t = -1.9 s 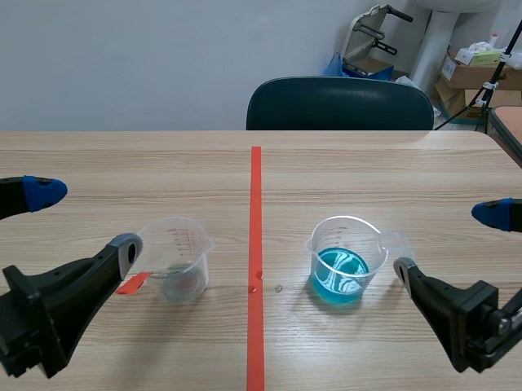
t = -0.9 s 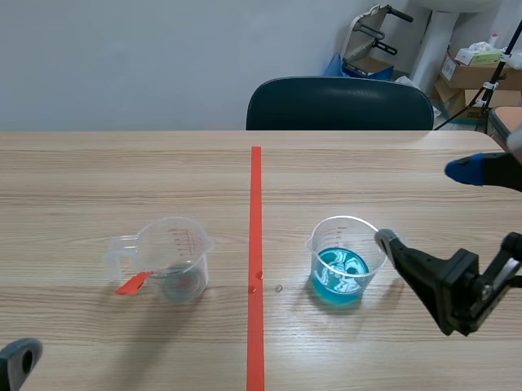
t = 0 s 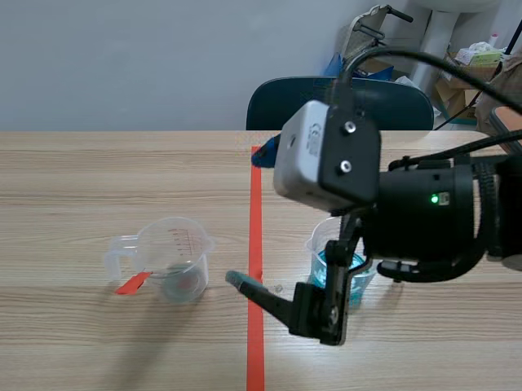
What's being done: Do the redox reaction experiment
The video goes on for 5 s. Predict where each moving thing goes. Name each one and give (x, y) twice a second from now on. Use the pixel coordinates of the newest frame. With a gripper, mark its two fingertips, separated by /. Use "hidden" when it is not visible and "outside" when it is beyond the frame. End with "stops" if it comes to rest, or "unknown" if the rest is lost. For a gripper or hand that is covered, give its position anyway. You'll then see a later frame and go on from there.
metal strip with red tape tab: (155, 277) (155, 277) (155, 277) (155, 271) (155, 262) (155, 255) (155, 224) (149, 189) (137, 148) (134, 141) (135, 139)
robot's right gripper: (235, 268)/(261, 164) (183, 299)/(195, 198) (137, 306)/(147, 201) (131, 276)/(138, 214) (125, 245)/(126, 240) (129, 232)/(129, 230) (129, 182)/(130, 180) (117, 120)/(118, 118) (98, 54)/(100, 52) (97, 40)/(99, 38) (97, 39)/(98, 37)

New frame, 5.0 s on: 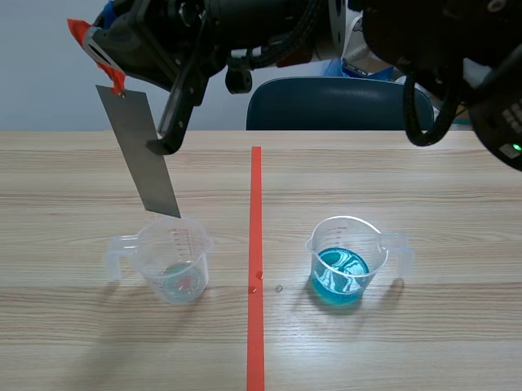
metal strip with red tape tab: (135, 139) (134, 139) (134, 139) (134, 139) (134, 139) (134, 139) (134, 139) (136, 132) (161, 118) (239, 121) (323, 132)
robot's right gripper: (97, 39)/(98, 37) (96, 39)/(97, 37) (96, 39)/(97, 37) (96, 39)/(97, 37) (96, 39)/(97, 37) (96, 39)/(97, 37) (96, 39)/(97, 37) (96, 39)/(97, 37) (138, 16)/(139, 14) (242, 12)/(242, 10) (341, 37)/(342, 35)

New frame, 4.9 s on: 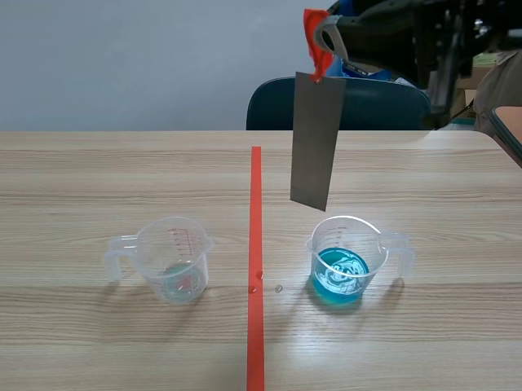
metal strip with red tape tab: (316, 128) (351, 147) (366, 161) stops
robot's right gripper: (327, 31)/(328, 29) (376, 64)/(377, 62) (383, 74)/(384, 72) stops

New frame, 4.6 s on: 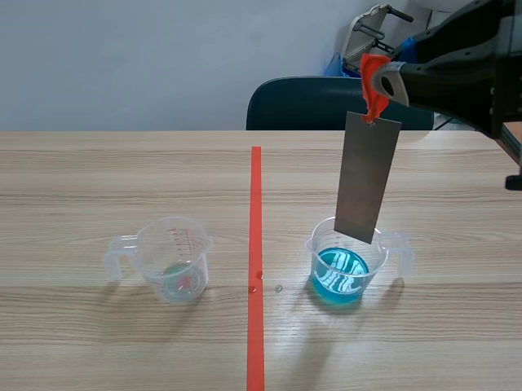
robot's left gripper: outside outside outside/(51, 253) (104, 201)/(165, 221) (223, 188)/(223, 188) (282, 200)/(282, 200) (307, 220)/(307, 220) (310, 222)/(310, 222) (302, 210)/(302, 210) (261, 250)/(261, 250) (212, 283)/(242, 307)

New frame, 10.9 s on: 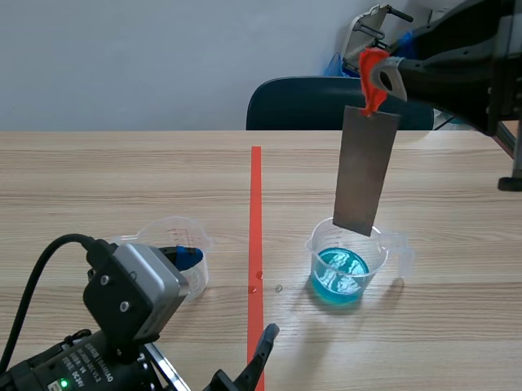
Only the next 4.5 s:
metal strip with red tape tab: (365, 158) (362, 189) (349, 216) (347, 229) (344, 242) stops
robot's right gripper: (382, 67)/(383, 65) (382, 116)/(382, 114) (368, 170)/(369, 168) (356, 203)/(356, 201) stops

